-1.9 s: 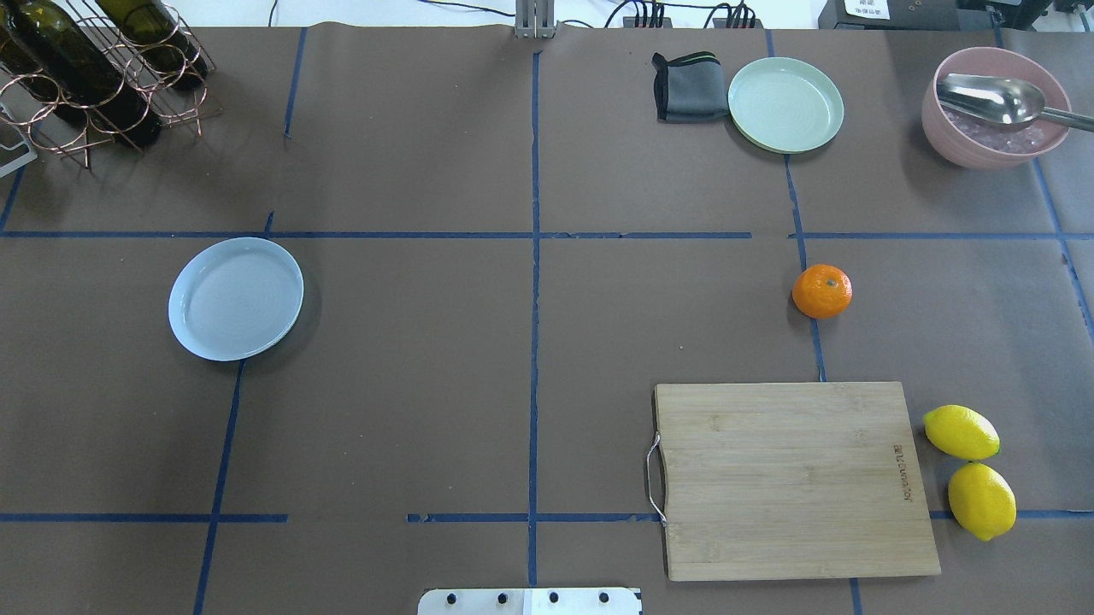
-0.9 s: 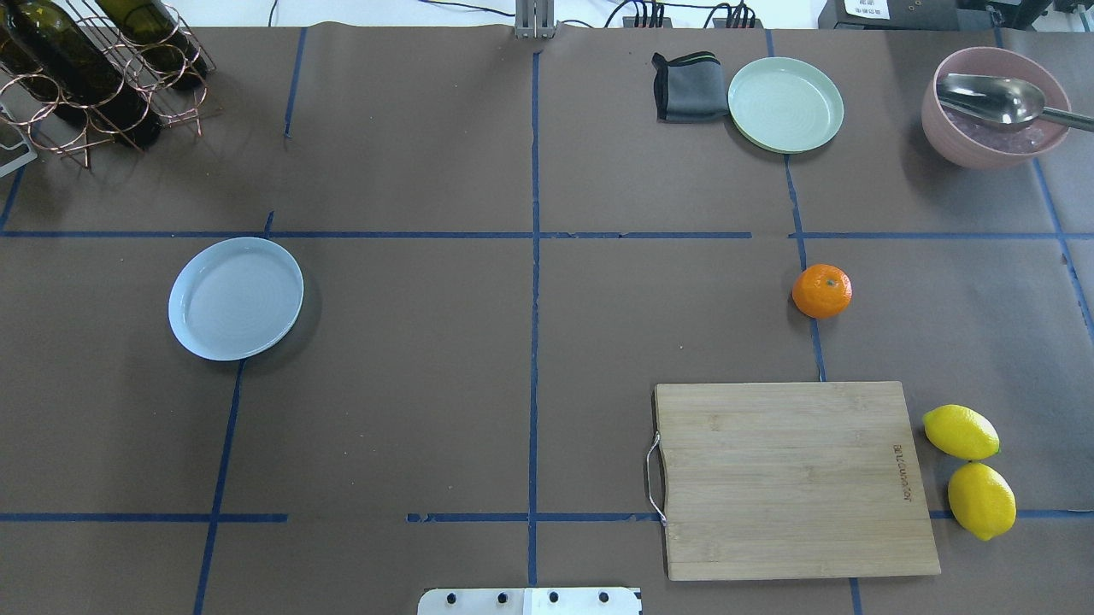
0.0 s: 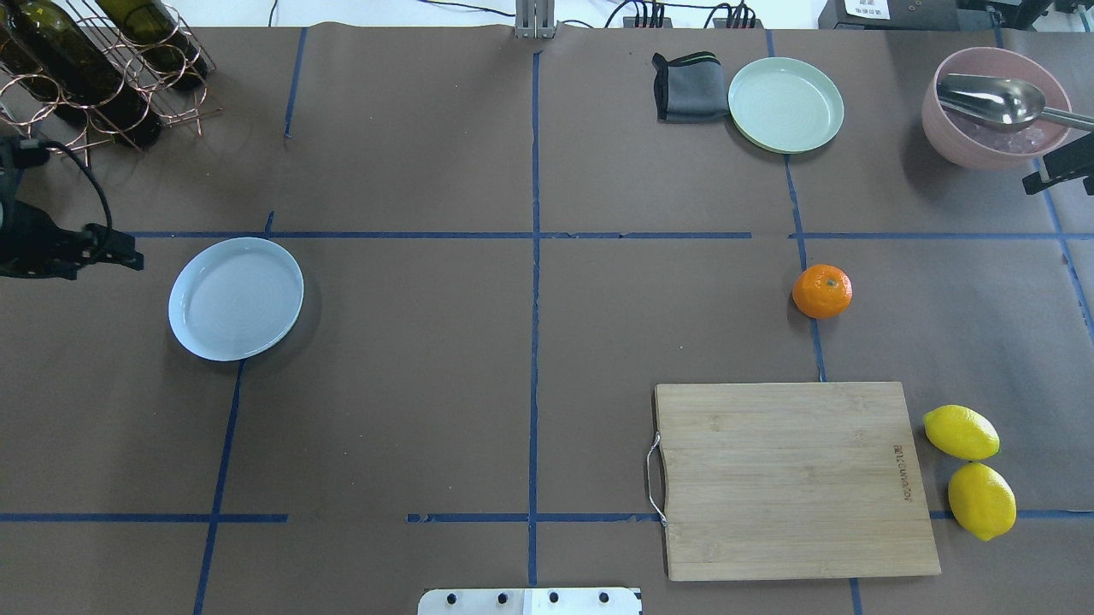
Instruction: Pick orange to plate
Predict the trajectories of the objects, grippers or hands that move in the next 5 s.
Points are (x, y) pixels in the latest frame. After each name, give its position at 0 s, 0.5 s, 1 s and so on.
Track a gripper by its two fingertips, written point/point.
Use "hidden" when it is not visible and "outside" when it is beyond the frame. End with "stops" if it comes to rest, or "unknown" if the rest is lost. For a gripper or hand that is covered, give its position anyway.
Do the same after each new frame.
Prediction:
light blue plate: (236, 299) (236, 299) (236, 299) (236, 299) (237, 300) (240, 305) (240, 264) (369, 243) (488, 255) (532, 275) (536, 287)
robot's left gripper: (70, 270)/(133, 262) (123, 310)/(184, 299) (135, 315)/(189, 304) (151, 320)/(201, 311) (171, 318)/(187, 316) (175, 314)/(177, 313) (168, 268)/(170, 267) (333, 258)/(334, 257) (442, 288)/(443, 287) (474, 310)/(475, 309) (467, 322)/(487, 308)
robot's right gripper: (1029, 188)/(1086, 188) (1026, 187)/(1083, 187) (1027, 186)/(1084, 186) (1026, 186)/(1083, 185) (1026, 185)/(1083, 185) (1023, 180)/(1081, 182) (987, 175)/(1045, 180) (887, 185)/(949, 190) (832, 196)/(894, 201) stops

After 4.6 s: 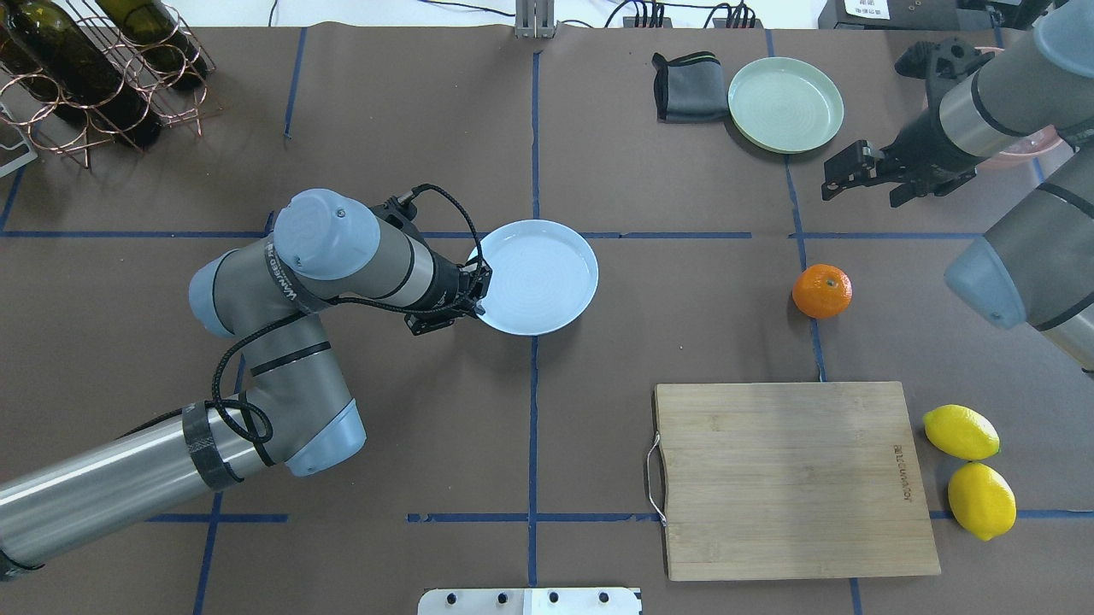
orange: (822, 290) (822, 290) (822, 290) (822, 290) (822, 291) (823, 292) (816, 287) (790, 275) (716, 272) (619, 269) (571, 277)
robot's left gripper: (475, 313)/(476, 311) (460, 325)/(491, 303) (404, 295)/(462, 266) (365, 260)/(426, 236) (360, 257)/(422, 234) (358, 254)/(419, 231) (343, 237)/(405, 216) (292, 214)/(358, 202) (237, 231)/(304, 223) (89, 200)/(163, 208) outside/(49, 190)
robot's right gripper: (826, 195)/(889, 201) (824, 201)/(886, 207) (801, 235)/(864, 237) (795, 273)/(857, 270) (800, 286)/(862, 283) (793, 294)/(854, 290) (794, 294)/(843, 291) (768, 277)/(818, 275) (695, 273)/(745, 270) (594, 270)/(644, 267) (536, 281)/(585, 277)

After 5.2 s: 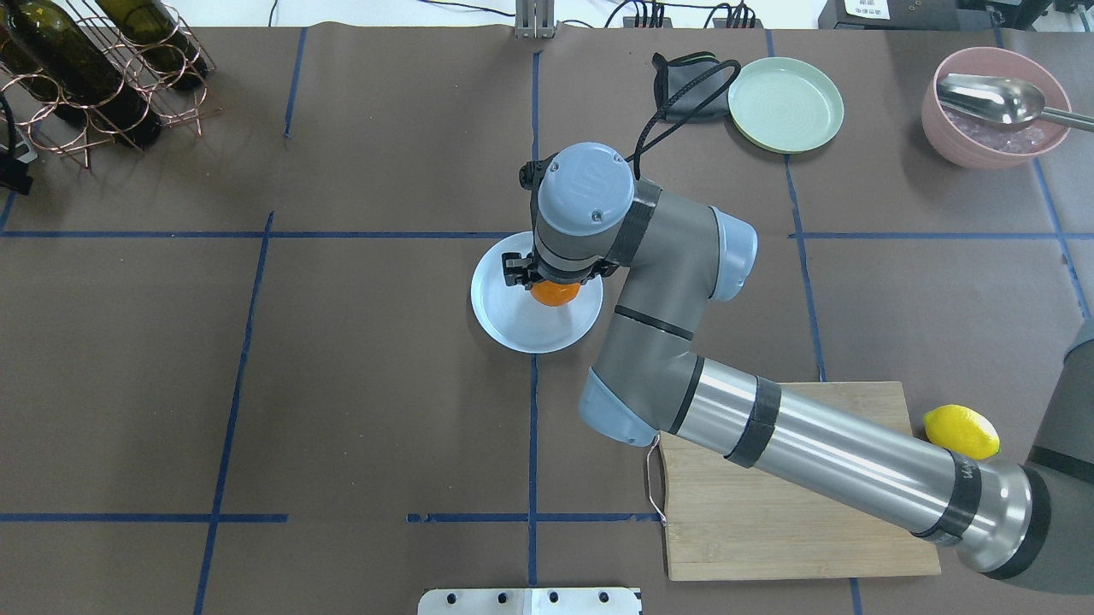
robot's left gripper: outside/(17, 186) outside outside outside outside outside outside outside outside outside outside
robot's right gripper: (532, 284)/(580, 279) (519, 282)/(570, 277) (525, 265)/(589, 262) (672, 229)/(743, 220) (870, 186)/(939, 169) (1077, 193)/outside outside outside outside outside outside

